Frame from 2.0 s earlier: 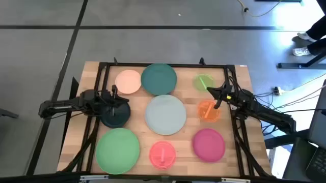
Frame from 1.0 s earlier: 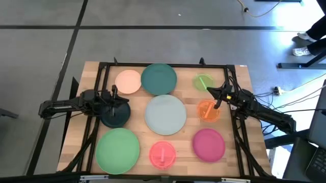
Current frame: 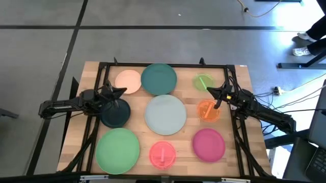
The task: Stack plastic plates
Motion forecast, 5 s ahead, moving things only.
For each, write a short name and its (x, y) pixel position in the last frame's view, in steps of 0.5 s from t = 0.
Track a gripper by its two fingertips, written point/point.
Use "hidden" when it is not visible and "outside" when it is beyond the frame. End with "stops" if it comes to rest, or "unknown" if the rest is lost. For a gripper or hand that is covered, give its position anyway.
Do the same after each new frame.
robot's left gripper: (127, 88)/(127, 88) (123, 88)/(123, 88) (124, 88)/(124, 88) (132, 90)/(132, 90) (140, 89)/(140, 89) (152, 83)/(152, 83) (156, 75)/(158, 79) (156, 82)/(157, 89) (151, 87)/(151, 93) (150, 90)/(150, 95) (150, 91)/(150, 93)
robot's right gripper: (207, 88)/(207, 88) (212, 82)/(212, 82) (211, 85)/(211, 85) (214, 84)/(214, 84) (219, 80)/(219, 80) (217, 78)/(217, 78) stops

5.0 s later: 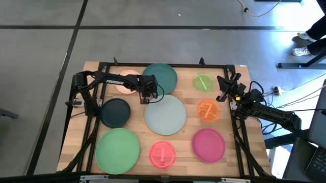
teal plate: (159, 79) (153, 75) (160, 77) (168, 95) (167, 107) (166, 112) stops
small peach plate: (128, 82) (121, 83) stops
robot's left gripper: (150, 91)/(150, 93) (151, 91)/(151, 92) (156, 93)/(156, 94) (161, 111)/(161, 112) (159, 128)/(159, 128) (158, 128)/(158, 128) (157, 127)/(156, 129) (153, 126)/(153, 129) (143, 129)/(142, 133) (136, 133)/(135, 136) (134, 135)/(134, 138)

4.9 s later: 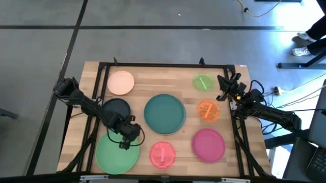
large green plate: (118, 151) (119, 151) (120, 152) (121, 153) (125, 156) (133, 150) (149, 127) (158, 112) (163, 111) stops
robot's left gripper: (134, 134)/(134, 137) (134, 133)/(134, 137) (135, 131)/(134, 135) (132, 132)/(131, 135) (132, 134)/(132, 135) (136, 130)/(136, 130) (143, 108)/(143, 108) (148, 91)/(149, 92) (154, 94)/(154, 94) (155, 96)/(156, 96) (157, 92)/(158, 94)

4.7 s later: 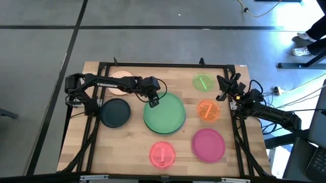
dark navy plate: (115, 113) (115, 113) (115, 113) (115, 113) (115, 113) (115, 113) (115, 113) (115, 113) (115, 113) (115, 113) (120, 108)
robot's left gripper: (157, 94)/(157, 95) (159, 95)/(160, 98) (162, 112)/(163, 115) (163, 111)/(163, 114) (164, 108)/(165, 111) (165, 106)/(165, 110) (144, 109)/(145, 112) (132, 118)/(133, 121) (127, 119)/(129, 122) (126, 118)/(127, 121) (128, 119)/(128, 119)

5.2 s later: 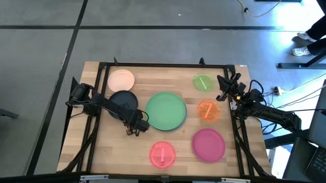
dark navy plate: (123, 105) (134, 100) (152, 104) (160, 108) (164, 109) (166, 109) stops
robot's left gripper: (126, 118)/(126, 118) (133, 114)/(133, 115) (149, 119)/(149, 120) (157, 124)/(157, 124) (158, 123)/(158, 123) (160, 120)/(159, 123) (157, 121)/(156, 125) (151, 114)/(150, 118) (146, 114)/(146, 118) stops
robot's right gripper: (218, 76)/(218, 76) (218, 76)/(218, 76) (218, 76)/(218, 76) (218, 76)/(218, 76) (218, 76)/(218, 76) (218, 76)/(218, 76) (218, 76)/(218, 76) (218, 76)/(218, 76) (212, 77)/(213, 77) (193, 89)/(193, 89) (185, 116)/(185, 116)

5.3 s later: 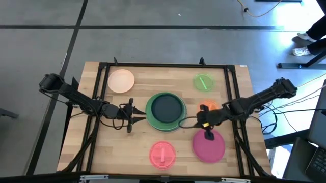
magenta plate: (209, 145) (209, 145) (209, 145) (208, 146) (207, 146) (197, 135) (185, 121) (174, 107) (169, 107) stops
robot's right gripper: (194, 127)/(194, 127) (209, 133)/(210, 129) (212, 133)/(213, 129) (209, 133)/(210, 129) (208, 131)/(208, 131) (200, 131)/(200, 131) (187, 111)/(187, 111) (182, 93)/(182, 93) (176, 95)/(176, 95) (175, 96)/(175, 96) (174, 97)/(175, 95)

